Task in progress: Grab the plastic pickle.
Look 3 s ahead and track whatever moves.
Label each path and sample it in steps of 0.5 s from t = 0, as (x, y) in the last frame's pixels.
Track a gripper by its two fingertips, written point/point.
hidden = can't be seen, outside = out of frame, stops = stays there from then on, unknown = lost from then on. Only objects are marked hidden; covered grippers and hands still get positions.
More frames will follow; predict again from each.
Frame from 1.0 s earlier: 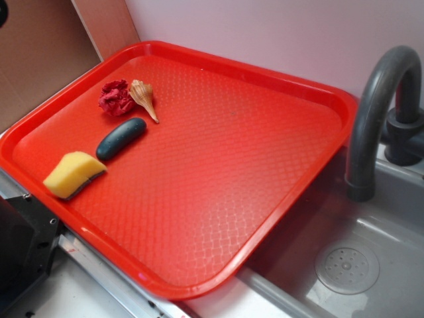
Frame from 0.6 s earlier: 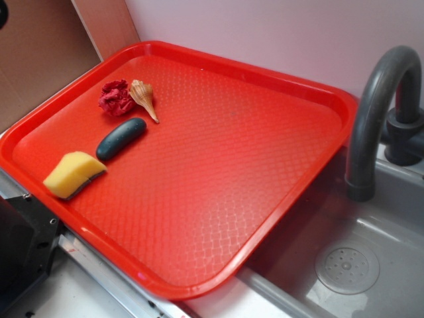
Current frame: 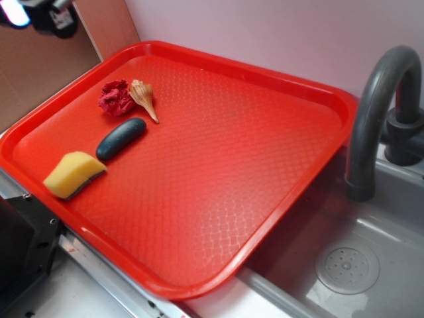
dark green plastic pickle: (121, 139) (121, 139) (121, 140) (121, 140) (121, 143) (119, 139) (117, 115)
robot's right gripper: (35, 25)/(71, 32) (69, 58)/(104, 71) (99, 96)/(130, 111) (113, 117)/(143, 137) (120, 137)/(145, 157) (122, 135)/(141, 149) (125, 61)/(150, 72)

